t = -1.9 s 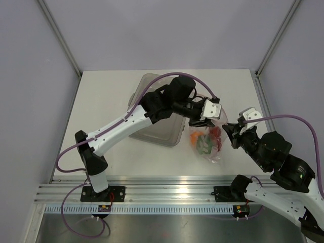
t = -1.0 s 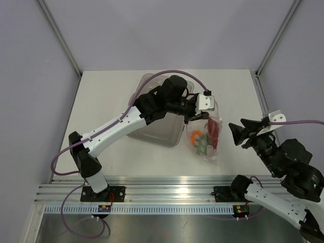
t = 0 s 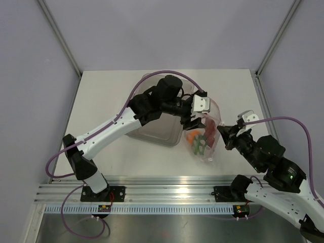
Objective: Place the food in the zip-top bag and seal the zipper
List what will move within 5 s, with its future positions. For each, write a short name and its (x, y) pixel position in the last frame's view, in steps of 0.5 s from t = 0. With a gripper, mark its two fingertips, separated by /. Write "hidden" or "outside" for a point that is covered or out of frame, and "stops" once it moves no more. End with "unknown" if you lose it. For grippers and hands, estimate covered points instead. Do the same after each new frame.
clear zip-top bag: (203, 132) (206, 140) (199, 143) (198, 145) (199, 143) (201, 140) (200, 140) (198, 141) (183, 141) (146, 141) (177, 155)
gray plastic bin: (158, 110) (158, 110) (158, 110) (158, 110) (158, 110) (157, 110) (144, 108) (132, 105) stops
red toy lobster: (209, 133) (211, 141) (205, 143) (204, 143) (206, 142) (208, 141) (206, 141) (204, 141) (185, 141) (142, 142) (173, 160)
toy orange: (194, 137) (197, 147) (196, 148) (194, 148) (195, 149) (194, 151) (193, 150) (193, 150) (181, 152) (140, 158) (193, 170)
green toy pepper: (199, 145) (198, 157) (197, 158) (197, 159) (198, 160) (199, 160) (197, 160) (196, 161) (186, 161) (155, 157) (195, 154)
robot's left gripper: (206, 110)/(206, 126) (212, 99)/(207, 118) (212, 121)/(205, 135) (212, 125)/(206, 137) (178, 82)/(182, 93) (161, 97)/(171, 98) (126, 106)/(138, 105) (110, 100)/(122, 98) (142, 72)/(153, 79) (126, 68)/(137, 77) (153, 85)/(160, 97)
robot's right gripper: (218, 125)/(218, 125) (217, 131)/(217, 131) (207, 137)/(207, 137) (204, 137)/(204, 137) (215, 136)/(215, 136) (214, 134)/(214, 134) (212, 133)/(212, 133) (206, 134)/(206, 134) (180, 128)/(180, 128) (164, 128)/(164, 128) (172, 128)/(172, 128)

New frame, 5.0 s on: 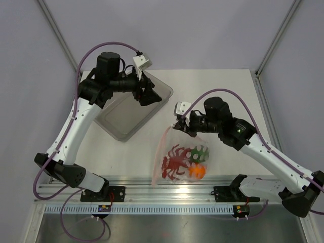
clear zip-top bag: (180, 156) (170, 141) (169, 138) (169, 138) (169, 137) (169, 137) (169, 137) (174, 135) (183, 127) (187, 120) (186, 122)
red toy lobster: (176, 162) (163, 141) (163, 139) (163, 138) (163, 138) (163, 138) (164, 137) (168, 133) (176, 127) (180, 117) (180, 118)
toy orange: (197, 171) (175, 165) (175, 161) (175, 160) (175, 158) (175, 158) (175, 158) (178, 155) (184, 147) (181, 135) (179, 137)
green toy pepper: (199, 154) (189, 156) (188, 152) (188, 152) (188, 149) (188, 149) (189, 151) (193, 151) (199, 141) (196, 133) (194, 135)
robot's left gripper: (155, 86)/(161, 98) (160, 80)/(166, 94) (170, 101)/(172, 114) (173, 105)/(175, 115) (175, 102)/(176, 112) (176, 107)/(177, 110) (179, 112)/(179, 112) (179, 112)/(179, 112) (173, 110)/(173, 110) (160, 105)/(160, 105) (156, 107)/(156, 107)
robot's right gripper: (173, 126)/(173, 126) (175, 112)/(175, 112) (175, 111)/(175, 111) (175, 110)/(175, 110) (175, 110)/(175, 110) (175, 110)/(175, 110) (177, 112)/(177, 112) (183, 109)/(183, 109) (197, 103)/(197, 103) (212, 101)/(212, 101) (214, 106)/(214, 106)

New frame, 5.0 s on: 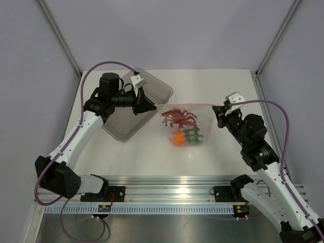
clear zip-top bag: (186, 123) (188, 122) (187, 122) (185, 123) (184, 123) (183, 123) (180, 124) (180, 125) (179, 127) stops
red toy lobster: (180, 118) (181, 120) (178, 121) (177, 121) (177, 121) (176, 121) (175, 120) (177, 122) (178, 124) stops
toy orange: (179, 138) (178, 140) (173, 139) (171, 139) (170, 139) (169, 140) (166, 139) (166, 140) (165, 141) stops
green toy pepper: (193, 136) (192, 138) (188, 138) (186, 138) (185, 138) (184, 137) (181, 138) (181, 140) stops
robot's left gripper: (156, 107)/(156, 107) (160, 108)/(160, 108) (161, 106)/(161, 106) (162, 106)/(162, 106) (161, 106)/(161, 106) (161, 107)/(161, 107) (161, 106)/(161, 106) (161, 107)/(161, 107) (160, 108)/(160, 108) (159, 109)/(159, 109) (152, 99)/(155, 107)
robot's right gripper: (214, 106)/(214, 106) (216, 103)/(224, 97) (180, 106)/(186, 93) (169, 108)/(173, 98) (169, 107)/(172, 98) (163, 110)/(166, 95) (164, 104)/(164, 104) (166, 106)/(166, 106) (165, 108)/(165, 108) (165, 109)/(165, 109) (170, 109)/(170, 109)

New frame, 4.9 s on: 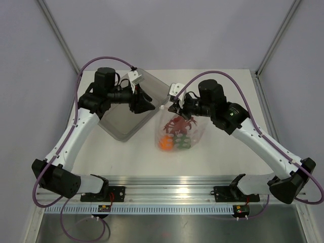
robot's left gripper: (153, 101)/(156, 107) (154, 107)/(159, 116) (164, 107)/(166, 113) (165, 108)/(167, 110) (166, 107)/(168, 111) (168, 110)/(168, 110) stops
robot's right gripper: (169, 109)/(169, 109) (170, 110)/(170, 110) (170, 110)/(170, 110) (170, 110)/(170, 110) (170, 110)/(170, 110) (168, 112)/(171, 104) (162, 110)/(165, 101) (162, 108)/(163, 105) stops

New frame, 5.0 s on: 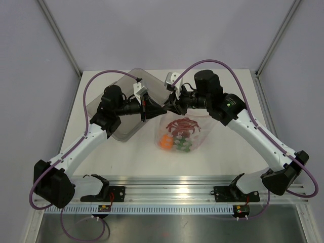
clear zip-top bag: (184, 130) (183, 131) (183, 131) (183, 131) (182, 131) (181, 132) (181, 132) (180, 132) (180, 131) (173, 129) (167, 127)
red toy lobster: (183, 127) (181, 127) (180, 128) (179, 127) (179, 127) (178, 127) (178, 127) (178, 127) (177, 127) (171, 125) (166, 123)
toy orange: (166, 142) (166, 142) (166, 142) (166, 141) (165, 140) (164, 138) (163, 139) (163, 140) (163, 141) (156, 139) (150, 137)
green toy pepper: (183, 144) (182, 144) (182, 144) (182, 144) (180, 144) (179, 144) (179, 144) (179, 144) (179, 144) (172, 144) (165, 144)
robot's left gripper: (167, 111)/(167, 111) (167, 114)/(167, 114) (169, 113)/(169, 115) (169, 115)/(169, 115) (167, 112)/(167, 112) (163, 102)/(165, 112) (173, 110)/(174, 119) (173, 111)/(174, 120) (175, 115)/(175, 115) (170, 110)/(170, 110) (156, 99)/(156, 99)
robot's right gripper: (163, 107)/(164, 105) (165, 109)/(165, 109) (167, 109)/(167, 109) (168, 110)/(168, 110) (174, 113)/(174, 113) (179, 115)/(179, 115) (179, 114)/(179, 114) (179, 114)/(179, 114) (179, 114)/(179, 114) (181, 114)/(181, 114) (190, 117)/(190, 117)

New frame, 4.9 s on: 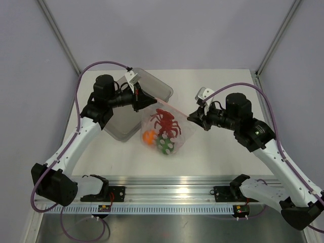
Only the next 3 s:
clear zip-top bag: (167, 127) (169, 124) (177, 119) (188, 104) (197, 97) (191, 114) (170, 135)
red toy lobster: (166, 123) (169, 121) (178, 115) (190, 101) (200, 95) (190, 109) (175, 134)
toy orange: (150, 137) (153, 134) (162, 134) (172, 120) (185, 106) (191, 115) (187, 114)
green toy pepper: (165, 145) (168, 140) (178, 135) (189, 122) (197, 115) (196, 127) (182, 126)
robot's left gripper: (157, 100)/(157, 100) (156, 100)/(156, 100) (166, 102)/(166, 102) (182, 77)/(182, 77) (194, 67)/(194, 68) (174, 59)/(180, 67) (133, 53)/(149, 59)
robot's right gripper: (189, 116)/(189, 116) (199, 122)/(199, 122) (205, 117)/(205, 117) (218, 94)/(218, 94) (224, 95)/(224, 95) (198, 120)/(205, 112) (198, 120)/(213, 108)

